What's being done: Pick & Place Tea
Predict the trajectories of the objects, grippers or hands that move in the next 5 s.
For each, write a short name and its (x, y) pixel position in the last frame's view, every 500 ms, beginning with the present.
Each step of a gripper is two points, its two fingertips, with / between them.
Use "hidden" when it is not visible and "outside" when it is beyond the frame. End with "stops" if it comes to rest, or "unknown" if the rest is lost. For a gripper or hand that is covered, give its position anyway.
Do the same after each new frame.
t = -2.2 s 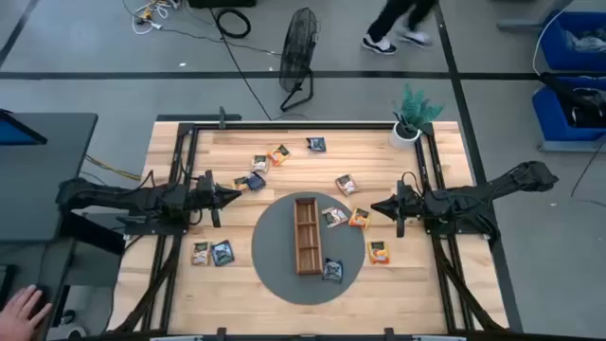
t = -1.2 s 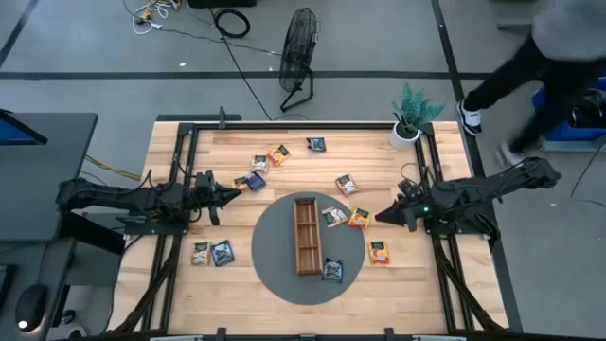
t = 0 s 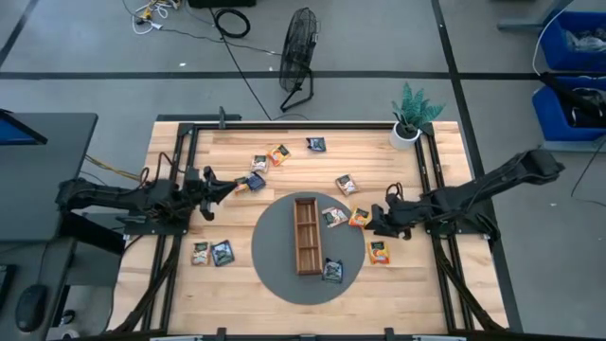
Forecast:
yellow tea packet: (360, 219) (359, 218) (358, 218) (354, 214) (349, 209) (342, 198) (334, 181) (330, 169) (322, 168) (316, 170) (312, 171)
robot's left gripper: (238, 184)/(238, 185) (238, 183)/(238, 184) (238, 183)/(238, 184) (236, 181)/(236, 182) (232, 178)/(232, 178) (237, 182)/(235, 184) (247, 182)/(246, 186) (265, 180)/(264, 186) (282, 172)/(284, 178) (299, 176)/(301, 183) (303, 178)/(304, 183)
robot's right gripper: (365, 228)/(374, 233) (358, 223)/(367, 229) (358, 224)/(364, 228) (360, 224)/(360, 224) (351, 216)/(351, 216) (342, 203)/(342, 203) (334, 188)/(334, 188) (329, 178)/(329, 178) (320, 179)/(320, 179) (313, 181)/(313, 181) (311, 183)/(311, 183)

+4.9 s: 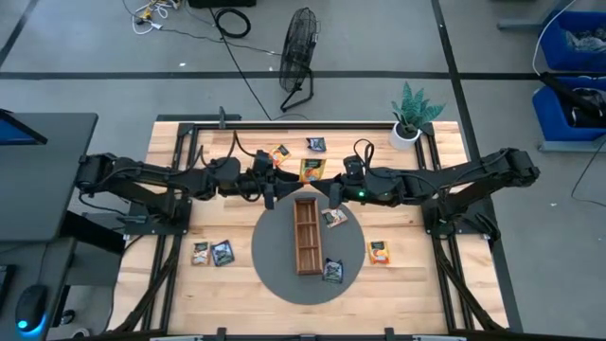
yellow tea packet: (312, 171) (312, 169) (311, 169) (310, 186) (308, 203) (305, 211) (303, 215) (303, 215) (304, 216) (309, 213) (320, 200)
robot's left gripper: (302, 178)/(304, 184) (303, 172)/(303, 174) (303, 175)/(303, 175) (303, 185)/(303, 185) (297, 206)/(297, 206) (295, 212)/(295, 212) (294, 214)/(294, 214) (294, 214)/(294, 214) (294, 214)/(294, 214) (296, 209)/(295, 212) (297, 194)/(296, 197)
robot's right gripper: (311, 183)/(311, 183) (311, 182)/(311, 182) (310, 182)/(310, 182) (314, 203)/(316, 201) (340, 203)/(340, 200) (325, 201)/(325, 198) (312, 204)/(312, 200) (306, 208)/(307, 205) (309, 211)/(309, 211) (315, 203)/(315, 203) (331, 192)/(331, 192)

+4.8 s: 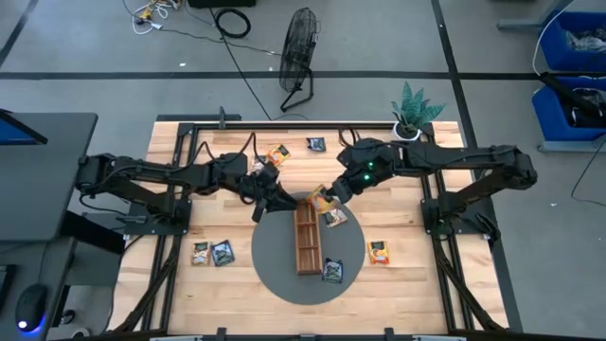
yellow tea packet: (319, 200) (321, 199) (322, 199) (315, 207) (312, 209) stops
robot's left gripper: (298, 202)/(297, 206) (288, 172)/(288, 176) (267, 151)/(266, 155) stops
robot's right gripper: (327, 194)/(327, 194) (332, 186)/(332, 186) (323, 196)/(323, 196) (317, 206)/(317, 206) (318, 206)/(318, 206) (316, 203)/(316, 203) (315, 204)/(316, 204) (313, 208)/(318, 206) (331, 240)/(336, 234) (354, 265)/(357, 258) (361, 259)/(364, 257)

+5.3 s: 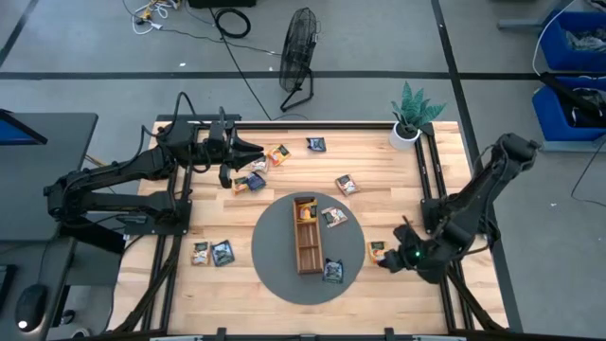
yellow tea packet: (379, 252) (379, 252) (378, 252) (376, 252) (374, 249) (371, 242) (364, 236) (355, 226) (341, 207) (328, 183) (320, 167)
robot's left gripper: (264, 149)/(264, 153) (264, 148)/(263, 152) (264, 147)/(264, 151) (263, 146)/(263, 149) (263, 146)/(263, 150) (264, 145)/(264, 149) (264, 146)/(264, 149) (264, 146)/(264, 149) (264, 145)/(263, 149) (274, 163)/(272, 172) (293, 168)/(289, 176)
robot's right gripper: (378, 264)/(382, 264) (386, 265)/(394, 264) (384, 262)/(392, 261) (380, 262)/(389, 261) (381, 257)/(385, 256) (378, 251)/(378, 251) (374, 247)/(374, 247) (363, 238)/(363, 238) (348, 219)/(348, 219) (336, 195)/(336, 195) (327, 179)/(327, 179)

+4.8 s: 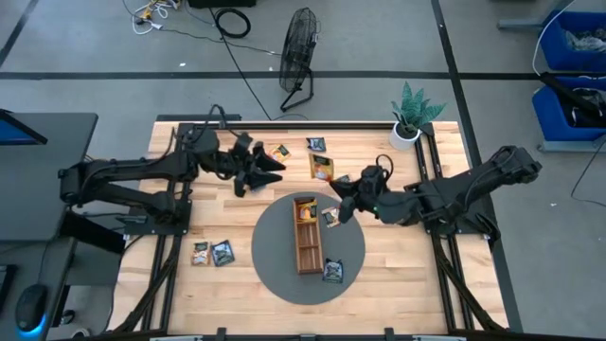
yellow tea packet: (321, 168) (320, 165) (318, 162) (316, 164) (313, 177) (310, 192) (308, 200) (306, 203) (308, 197) (320, 185) (325, 179)
robot's left gripper: (286, 168)/(283, 177) (301, 166)/(298, 173) (313, 168)/(311, 172) (311, 173)/(311, 173) (305, 188)/(305, 188) (300, 202)/(300, 202) (297, 207)/(297, 207) (296, 208)/(296, 208) (298, 205)/(298, 205) (294, 186)/(293, 190) (272, 156)/(272, 159)
robot's right gripper: (330, 182)/(330, 182) (325, 177)/(325, 177) (324, 175)/(324, 175) (322, 177)/(322, 177) (332, 192)/(335, 188) (330, 189)/(332, 186) (315, 193)/(317, 190) (310, 200)/(312, 198) (312, 199)/(312, 198) (330, 182)/(330, 182) (331, 179)/(331, 179)

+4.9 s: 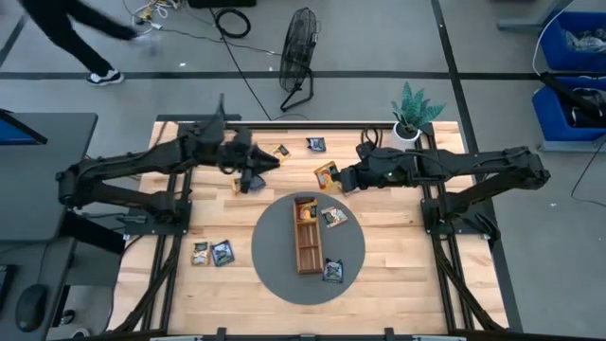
yellow tea packet: (328, 176) (314, 190) (312, 202) (310, 208) stops
robot's left gripper: (278, 160)/(278, 164) (244, 139)/(245, 143) (226, 134)/(227, 138) (224, 134)/(225, 138) (224, 134)/(225, 138) (224, 134)/(225, 138) (225, 135)/(226, 139) (231, 153)/(233, 158) (238, 164)/(242, 172) (237, 176)/(240, 183) (237, 183)/(241, 190)
robot's right gripper: (333, 176)/(333, 176) (319, 191)/(319, 191) (315, 202)/(315, 202) (315, 207)/(315, 207) (311, 209)/(311, 209) (311, 213)/(314, 212) (307, 209)/(315, 207) (316, 202)/(323, 198) (329, 188)/(335, 181) (337, 184)/(342, 176) (338, 183)/(343, 175)

